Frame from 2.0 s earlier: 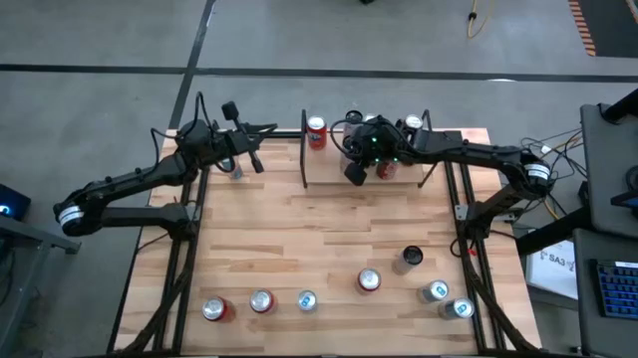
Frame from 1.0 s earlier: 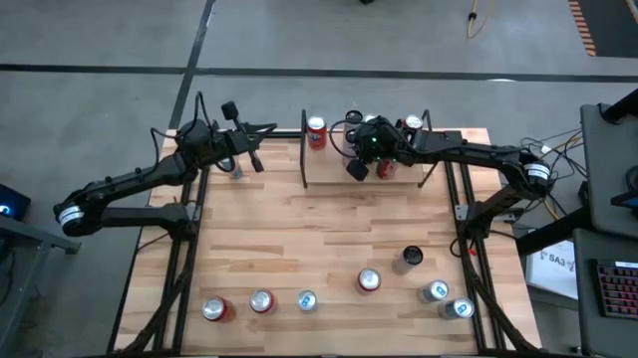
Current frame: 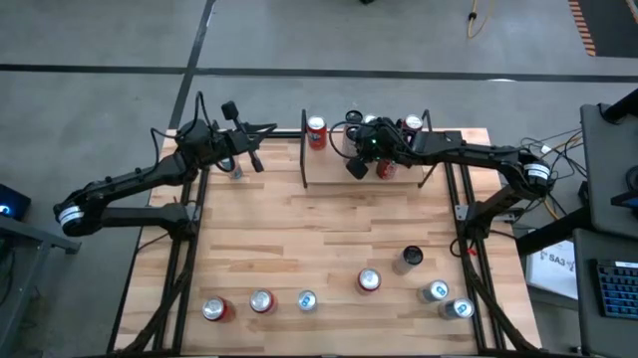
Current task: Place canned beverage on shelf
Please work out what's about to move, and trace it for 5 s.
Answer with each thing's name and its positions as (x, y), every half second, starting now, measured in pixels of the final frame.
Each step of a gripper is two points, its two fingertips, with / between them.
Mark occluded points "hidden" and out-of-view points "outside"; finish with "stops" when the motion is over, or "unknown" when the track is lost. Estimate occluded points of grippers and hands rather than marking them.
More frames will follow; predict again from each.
robot's left gripper: (277, 125)/(277, 125) (277, 125)/(277, 125) (278, 130)/(278, 130) (264, 135)/(264, 135) (244, 145)/(244, 145) (236, 154)/(236, 154) (243, 169)/(243, 169) (258, 181)/(258, 181) (261, 191)/(261, 191) stops
robot's right gripper: (355, 145)/(355, 144) (353, 146)/(353, 146) (366, 158)/(366, 157) (374, 162)/(374, 162) (374, 162)/(374, 162) (372, 168)/(372, 168) (368, 198)/(368, 198) (358, 233)/(358, 233) (369, 271)/(369, 271) (371, 283)/(370, 278) (371, 290)/(371, 264)

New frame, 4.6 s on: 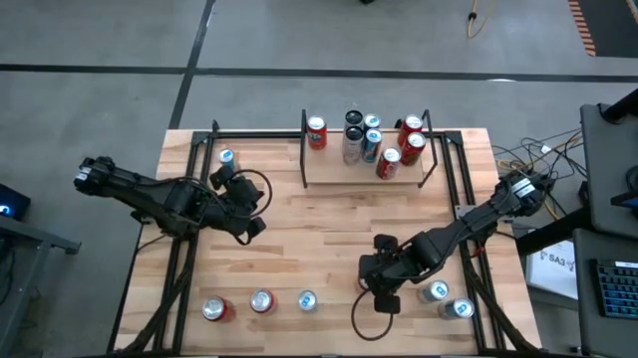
red soda can: (368, 281) (368, 281) (368, 281) (365, 277) (351, 257) (337, 237) (328, 211) (323, 183) (321, 168) stops
robot's left gripper: (263, 193)/(263, 193) (264, 193)/(264, 193) (264, 192)/(264, 192) (264, 192)/(264, 192) (265, 192)/(265, 192) (265, 181)/(265, 181) (284, 193)/(284, 193) (278, 164)/(278, 164) stops
robot's right gripper: (371, 284)/(371, 275) (371, 290)/(371, 264) (371, 290)/(372, 264) (370, 291)/(371, 265) (368, 287)/(368, 267) (347, 263)/(348, 243) (331, 197)/(334, 178) (327, 176)/(329, 159) (325, 172)/(326, 155) stops

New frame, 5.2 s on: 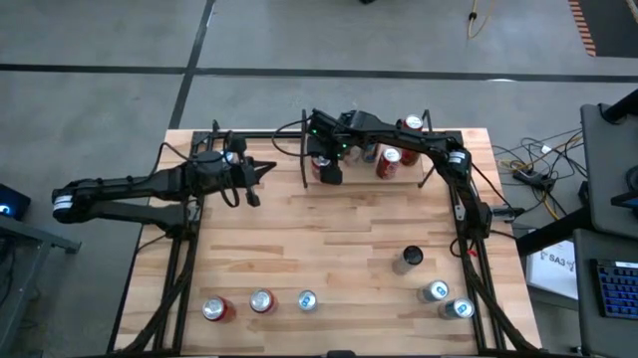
red soda can: (320, 165) (318, 164) (318, 164) (318, 164) (318, 164) (318, 163) (317, 160) (316, 158) (316, 153) (316, 149) (316, 148)
robot's right gripper: (322, 170)/(323, 153) (319, 170)/(321, 150) (317, 161)/(320, 140) (322, 178)/(322, 162) (326, 173)/(326, 172) (326, 163)/(326, 163) (324, 165)/(324, 165) (323, 162)/(323, 162) (317, 155)/(317, 155) stops

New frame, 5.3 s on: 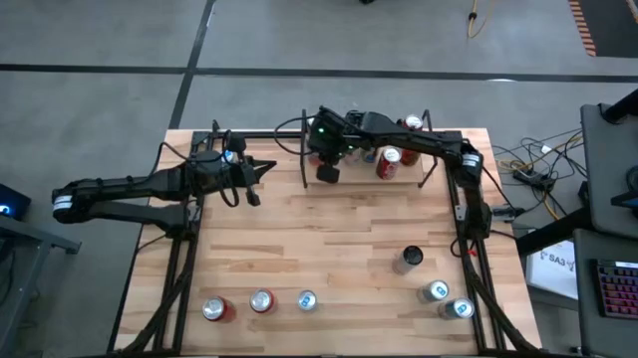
slim blue and silver can: (307, 301) (307, 301) (307, 301) (307, 301) (307, 301) (307, 301) (307, 301) (306, 297) (309, 291) (324, 267) (345, 212)
robot's left gripper: (276, 162)/(276, 162) (277, 164)/(277, 164) (287, 198)/(287, 198) (300, 233)/(300, 233) (305, 248)/(305, 248) (304, 242)/(304, 242) (304, 242)/(304, 242) (305, 242)/(305, 242) (305, 241)/(305, 241) (308, 238)/(308, 238) (312, 214)/(312, 214)
robot's right gripper: (320, 156)/(320, 156) (322, 188)/(322, 188) (332, 222)/(332, 222) (338, 255)/(338, 255) (330, 283)/(330, 282) (306, 295)/(306, 292) (307, 306)/(307, 280) (308, 309)/(308, 281) (307, 300)/(307, 284) (326, 273)/(325, 258) (347, 210)/(348, 195)

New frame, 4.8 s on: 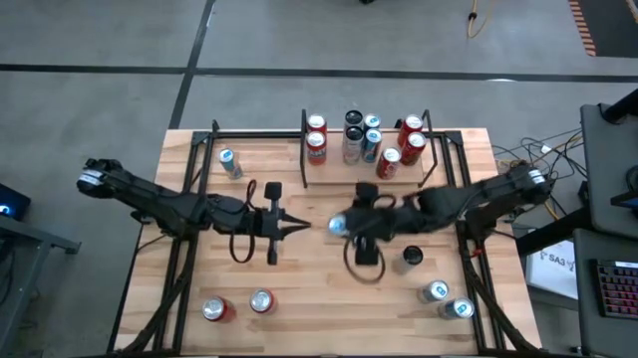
slim blue and silver can: (338, 228) (355, 189) (365, 173) (364, 168) (364, 167) stops
robot's left gripper: (311, 225)/(311, 225) (313, 190)/(313, 190) (309, 161)/(309, 161) stops
robot's right gripper: (338, 234)/(339, 218) (356, 187)/(358, 174) (364, 172)/(368, 161) (362, 167)/(368, 157) (363, 166)/(369, 156) (363, 165)/(371, 153) (362, 167)/(371, 153) (364, 164)/(372, 151) (364, 164)/(373, 150) (364, 164)/(373, 150) (364, 164)/(376, 146)

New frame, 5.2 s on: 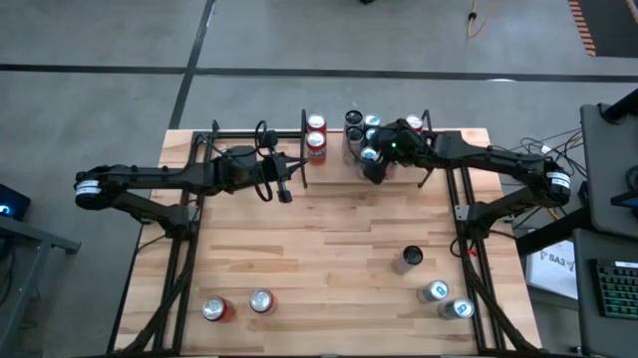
robot's right gripper: (364, 158)/(376, 140) (354, 157)/(361, 146) (353, 156)/(353, 156) (357, 158)/(357, 158) (359, 159)/(359, 158) (370, 153)/(371, 153) (379, 153)/(379, 153) (377, 152)/(377, 152) (378, 155)/(378, 154) (377, 151)/(377, 151) (366, 151)/(366, 151)

